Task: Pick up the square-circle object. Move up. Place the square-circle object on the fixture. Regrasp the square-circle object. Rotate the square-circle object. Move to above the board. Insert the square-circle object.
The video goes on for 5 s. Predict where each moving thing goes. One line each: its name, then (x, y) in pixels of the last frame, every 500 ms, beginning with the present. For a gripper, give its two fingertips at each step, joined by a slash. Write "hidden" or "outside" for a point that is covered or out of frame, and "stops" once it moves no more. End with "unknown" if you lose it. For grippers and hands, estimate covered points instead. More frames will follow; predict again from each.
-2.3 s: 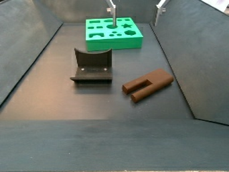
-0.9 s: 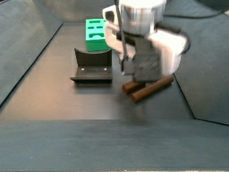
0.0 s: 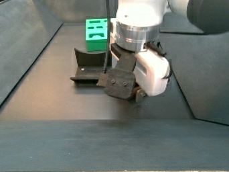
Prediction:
brown two-pronged square-circle peg: (149, 84) (149, 84) (148, 84) (147, 79) (147, 72) (147, 64) (153, 46) (148, 25) (128, 6) (113, 0) (102, 1)
gripper: (123, 81)/(138, 99) (127, 82)/(141, 100) (130, 87)/(137, 95) (129, 88)/(135, 96) (131, 83)/(137, 91) (132, 70)/(140, 78) (134, 51)/(143, 58) (132, 29)/(142, 36) (111, 5)/(122, 9) outside (93, 1)/(107, 3)

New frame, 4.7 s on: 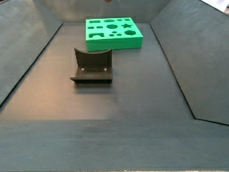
brown two-pronged square-circle peg: (108, 0) (98, 3) (91, 12) (92, 23) (93, 42) (93, 51) stops
gripper: outside (89, 13)/(103, 14) (83, 22)/(98, 23) (86, 37)/(99, 37) (87, 59)/(99, 58) (87, 68)/(98, 68) (79, 66)/(104, 65) (75, 49)/(103, 48) (80, 41)/(110, 39) (96, 40)/(126, 39) (114, 40)/(142, 41)

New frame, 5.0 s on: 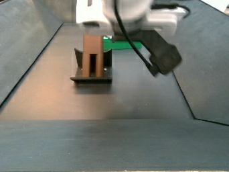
brown two-pronged square-circle peg: (93, 53) (93, 53) (93, 53) (93, 53) (93, 53) (93, 53) (93, 53) (93, 53) (93, 53) (100, 44) (107, 36)
gripper: (114, 40)/(142, 41) (118, 35)/(141, 38) (120, 35)/(139, 39) (122, 36)/(135, 40) (125, 37)/(130, 39) (124, 37)/(126, 38) (116, 38)/(116, 39) (108, 38)/(106, 39) (101, 38)/(98, 39) (94, 38)/(92, 39) (102, 31)/(101, 30)

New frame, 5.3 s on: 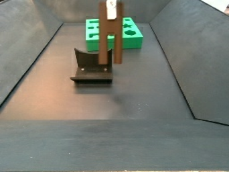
brown two-pronged square-circle peg: (111, 31) (125, 25) (139, 19) (147, 15) (146, 15) (147, 16) (148, 17) (148, 17) (146, 31) (144, 46) (143, 50)
gripper: (112, 20)/(112, 18) (132, 3)/outside outside outside outside outside outside outside (140, 16)/(154, 16) (137, 39)/(149, 39) (136, 40)/(148, 40)

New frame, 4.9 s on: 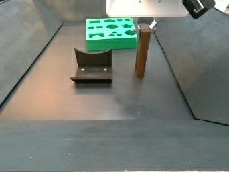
brown two-pronged square-circle peg: (143, 50) (143, 50) (143, 50) (143, 50) (143, 50) (143, 50) (143, 50) (143, 50) (143, 50) (143, 50) (146, 43)
gripper: (136, 40)/(148, 40) (136, 40)/(148, 40) (128, 34)/(157, 34) (131, 15)/(163, 16) (132, 16)/(163, 21) (134, 14)/(161, 22) (138, 13)/(157, 24) (142, 13)/(152, 24) (144, 19)/(150, 31) (141, 36)/(146, 49) (145, 35)/(147, 40)

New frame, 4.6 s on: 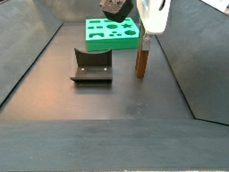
brown two-pronged square-circle peg: (143, 50) (147, 42) (154, 25) (160, 15) (165, 4) hidden hidden hidden hidden hidden (122, 0)
gripper: (142, 39)/(145, 48) (146, 32)/(149, 38) (153, 12)/(157, 18) outside outside outside outside outside outside outside outside

